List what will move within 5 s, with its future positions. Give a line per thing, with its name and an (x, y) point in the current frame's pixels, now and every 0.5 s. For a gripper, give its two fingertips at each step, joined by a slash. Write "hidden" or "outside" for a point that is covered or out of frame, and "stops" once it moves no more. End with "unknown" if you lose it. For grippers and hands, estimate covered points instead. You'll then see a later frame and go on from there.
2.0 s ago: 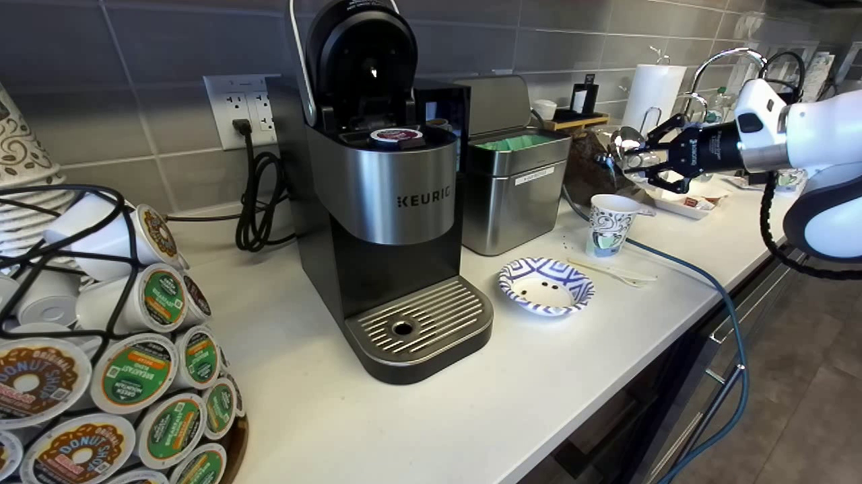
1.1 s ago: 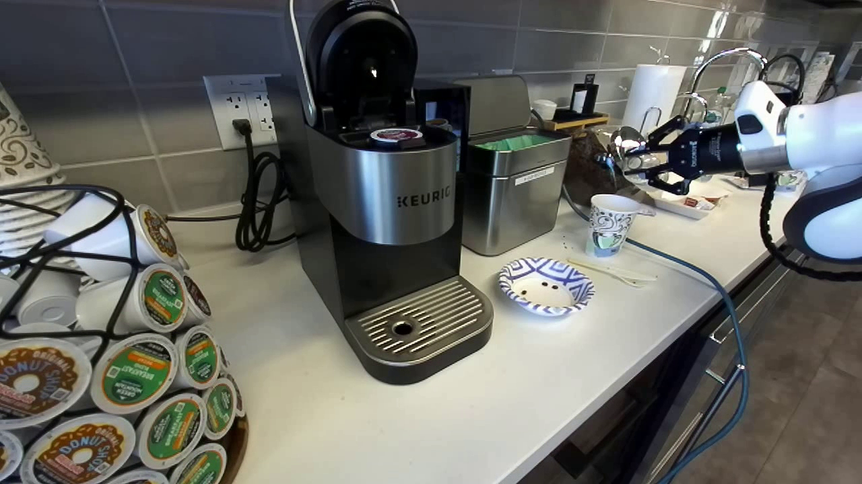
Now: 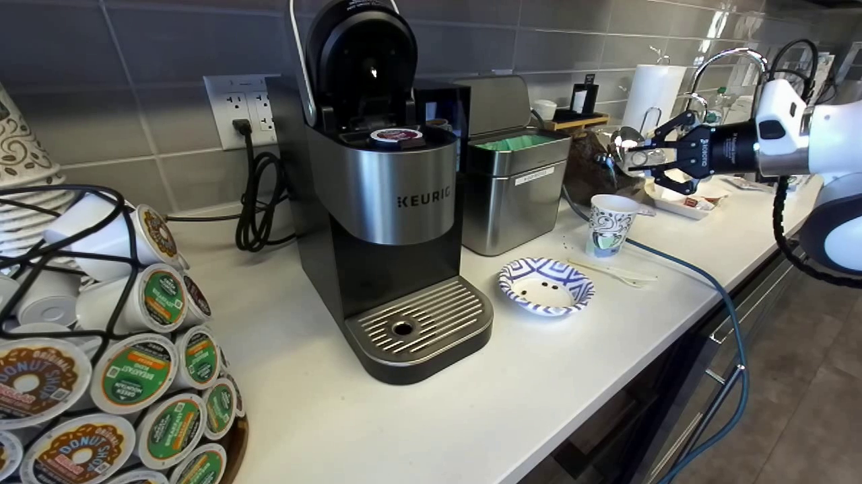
clear plastic water bottle: (651, 160) (649, 163) (645, 174) (643, 179) (650, 173) (652, 163) (646, 161) (637, 162) (638, 167) stops
gripper: (629, 152)/(629, 168) (624, 155)/(625, 172) (622, 171)/(623, 187) (620, 175)/(622, 190) (627, 167)/(628, 183) (631, 156)/(631, 172) (622, 153)/(622, 169) (612, 155)/(613, 171) (613, 157)/(613, 174) stops

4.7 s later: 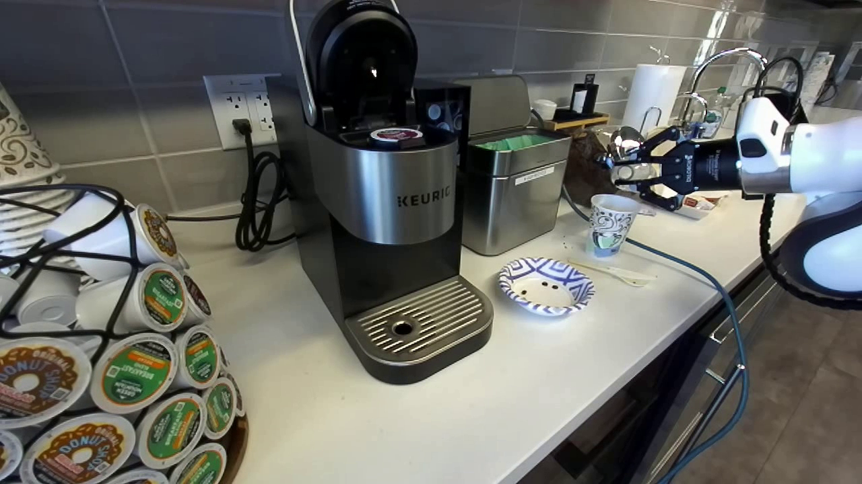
gripper: (615, 167)/(615, 183) (617, 161)/(617, 177) (619, 158)/(619, 174) (618, 157)/(619, 173) (618, 155)/(619, 171) stops

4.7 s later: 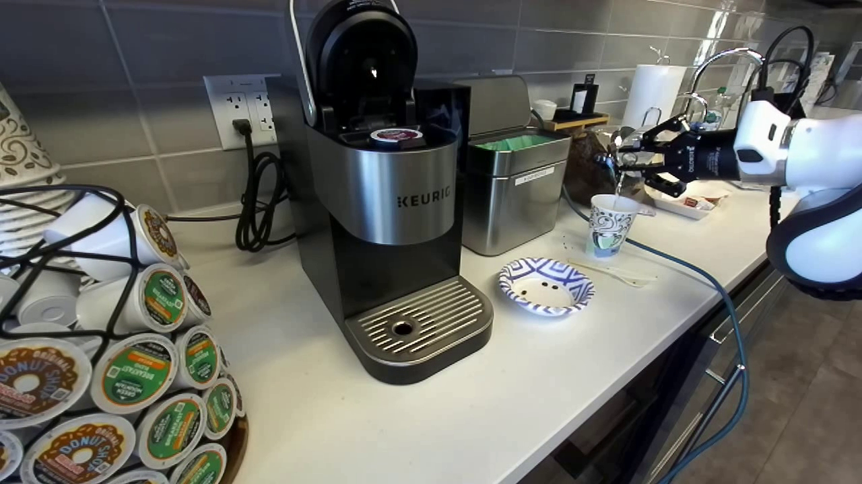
gripper: (619, 151)/(620, 166) (620, 149)/(621, 165) (620, 149)/(621, 164) (619, 149)/(620, 164) (618, 148)/(620, 164) (618, 149)/(620, 164) (617, 152)/(618, 167) (616, 158)/(617, 173) (616, 163)/(617, 178) (617, 159)/(616, 175) (646, 138)/(642, 152)

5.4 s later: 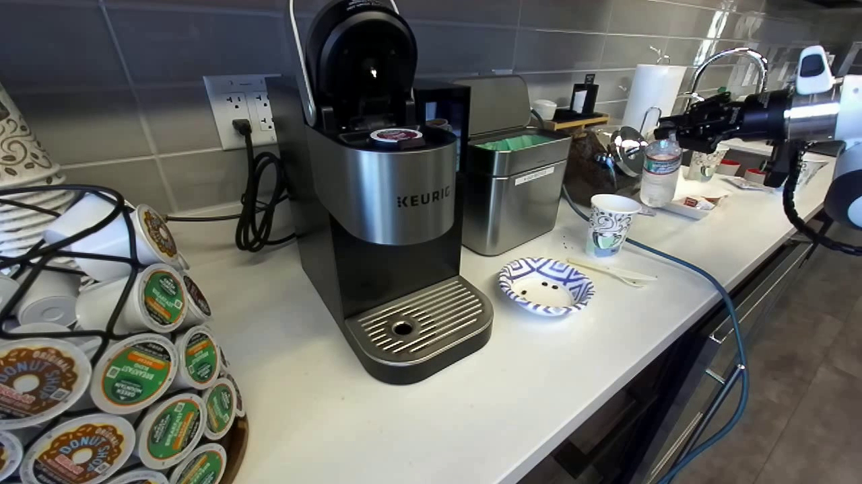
clear plastic water bottle: (660, 171) (663, 182) (661, 188) (659, 195) (657, 195) (653, 188) (651, 180) (647, 181) (644, 189) stops
gripper: (658, 125)/(654, 135) (666, 134)/(661, 139) (666, 133)/(661, 139) (663, 147)/(657, 152) (664, 150)/(658, 152) (661, 143)/(654, 145) (664, 131)/(657, 134) (660, 132)/(653, 135) (653, 141)/(647, 145) (652, 146)/(646, 151) (660, 144)/(645, 155)

